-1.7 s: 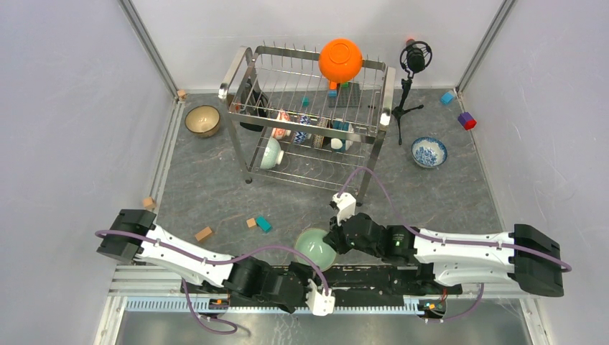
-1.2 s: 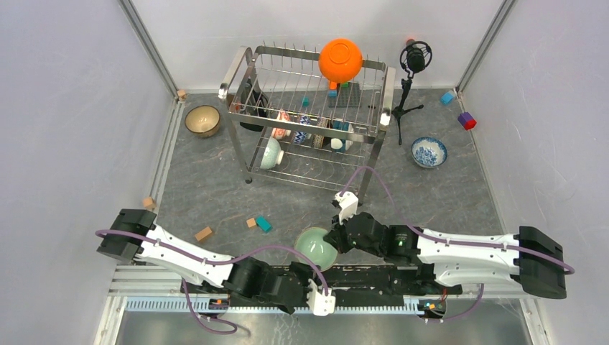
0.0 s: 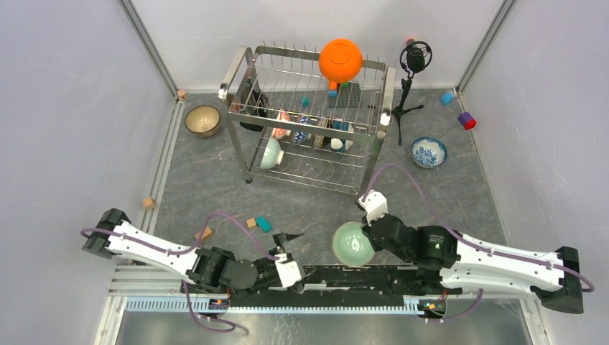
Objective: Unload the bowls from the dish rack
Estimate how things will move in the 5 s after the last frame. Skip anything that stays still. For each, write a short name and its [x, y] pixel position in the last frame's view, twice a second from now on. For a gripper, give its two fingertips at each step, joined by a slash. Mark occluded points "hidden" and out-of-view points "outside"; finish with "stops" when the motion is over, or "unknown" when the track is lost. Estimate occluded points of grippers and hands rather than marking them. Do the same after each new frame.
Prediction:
pale green bowl: [354, 244] [380, 212] [406, 192] [415, 189] [419, 174] [418, 164] [416, 155] [414, 151] [407, 153] stops
robot's left gripper: [305, 235]/[316, 266] [303, 228]/[322, 254] [294, 228]/[319, 243] [294, 236]/[321, 241] [298, 240]/[326, 250] [296, 218]/[327, 225] [294, 204]/[325, 209] [294, 181]/[333, 190] [271, 137]/[310, 149] [279, 133]/[314, 155] [268, 182]/[294, 201]
robot's right gripper: [365, 229]/[365, 229] [398, 203]/[398, 203] [425, 195]/[425, 195] [431, 197]/[431, 197] [432, 185]/[432, 185] [436, 164]/[436, 164] [433, 160]/[433, 160] [428, 158]/[428, 158] [422, 159]/[422, 159] stops

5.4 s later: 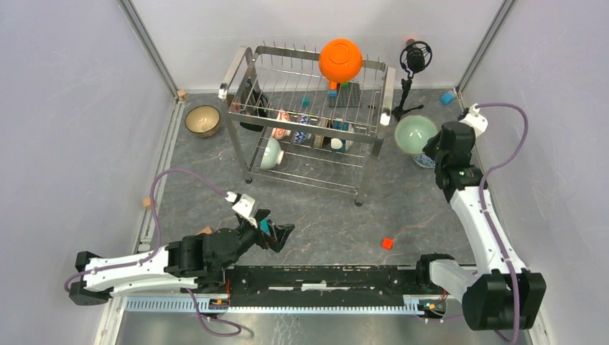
pale green bowl: [417, 134] [430, 141] [434, 146] [432, 147] [430, 148] [429, 149] [430, 149] [430, 149] [430, 148] [423, 144] [415, 159]
robot's right gripper: [435, 141]/[435, 141] [451, 155]/[451, 155] [450, 158]/[450, 158] [447, 157]/[447, 157] [444, 157]/[444, 157] [442, 150]/[448, 156] [448, 140]/[455, 147] [449, 145]/[456, 152] [447, 154]/[447, 155] [447, 150]/[447, 150] [424, 174]/[424, 174]

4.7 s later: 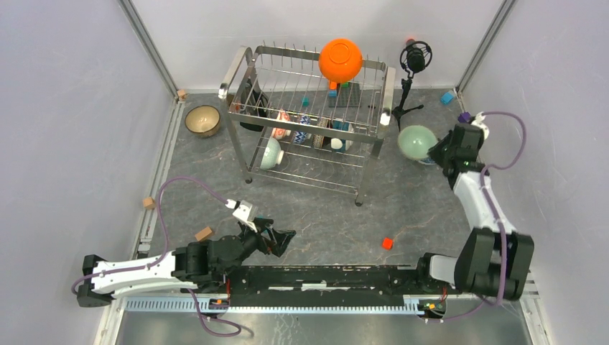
pale green bowl: [418, 142] [413, 175] [423, 178] [428, 178] stops
robot's left gripper: [274, 220]/[294, 230] [275, 221]/[295, 230] [274, 221]/[294, 230] [273, 220]/[293, 229] [266, 213]/[288, 220] [255, 201]/[282, 205] [258, 175]/[285, 177] [265, 159]/[291, 164] [262, 151]/[288, 155] stops
robot's right gripper: [434, 151]/[434, 151] [427, 184]/[427, 184] [441, 190]/[441, 190] [436, 185]/[451, 202] [417, 147]/[437, 160] [373, 193]/[390, 191] [366, 202]/[381, 196] stops

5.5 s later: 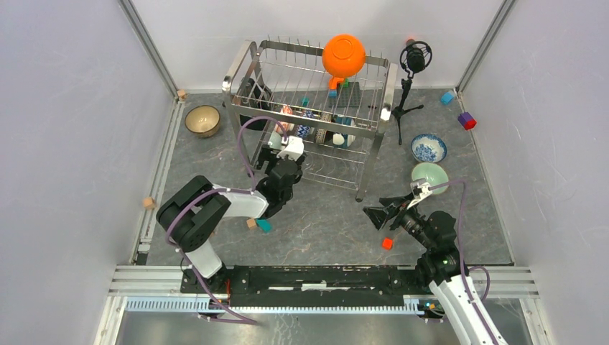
pale green bowl: [278, 145] [278, 145] [279, 145] [279, 146] [280, 147] [286, 148] stops
robot's left gripper: [263, 150]/[287, 154] [261, 150]/[283, 153] [264, 150]/[283, 153] [265, 149]/[283, 152] [263, 144]/[282, 147] [266, 144]/[275, 145] [257, 149]/[279, 149] [264, 156]/[284, 151] [267, 165]/[281, 159] [273, 162]/[278, 159] [274, 161]/[274, 161]

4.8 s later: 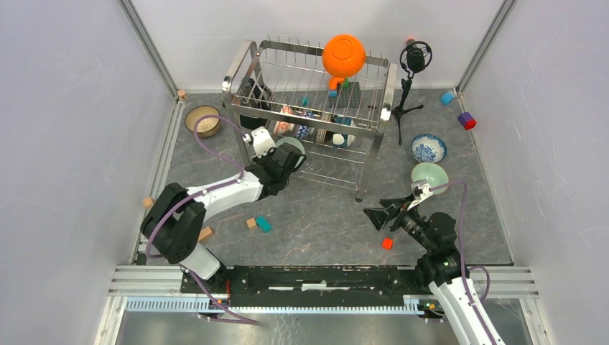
pale green bowl: [288, 153] [287, 151] [282, 175] [288, 203] [298, 225] [312, 229] [312, 229] [308, 228] [308, 228] [311, 231] [313, 233]
robot's left gripper: [274, 160]/[274, 160] [273, 157]/[273, 157] [268, 179]/[268, 179] [268, 210]/[268, 210] [283, 223]/[283, 223] [297, 226]/[297, 226] [297, 226]/[297, 226] [294, 226]/[294, 226] [291, 227]/[291, 227] [294, 230]/[294, 230] [296, 232]/[296, 232]
robot's right gripper: [364, 209]/[378, 201] [365, 209]/[380, 202] [365, 212]/[380, 203] [362, 214]/[375, 205] [359, 217]/[371, 208] [361, 220]/[374, 212] [351, 231]/[363, 221] [337, 250]/[350, 240] [323, 233]/[337, 225] [322, 229]/[333, 223] [325, 228]/[330, 226]

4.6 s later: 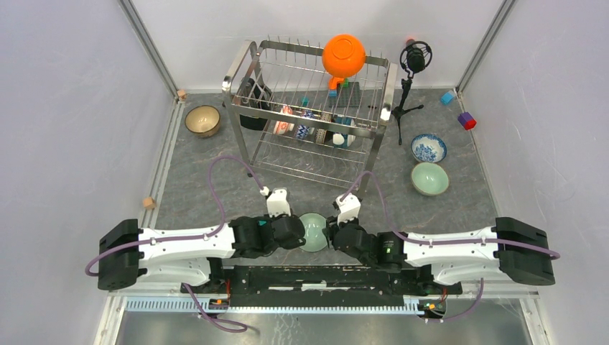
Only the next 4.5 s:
pale green bowl: [312, 232] [313, 233] [329, 235] [351, 228] [395, 187] [427, 157] [427, 169] [429, 172] stops
robot's left gripper: [296, 231]/[296, 231] [297, 233]/[297, 233] [292, 232]/[311, 230] [282, 229]/[306, 226] [274, 227]/[299, 223] stops
robot's right gripper: [324, 228]/[334, 224] [327, 227]/[327, 227] [335, 231]/[335, 231] [364, 218]/[364, 218] [416, 185]/[416, 185] [447, 164]/[447, 164] [440, 182]/[440, 182] [441, 185]/[441, 185] stops

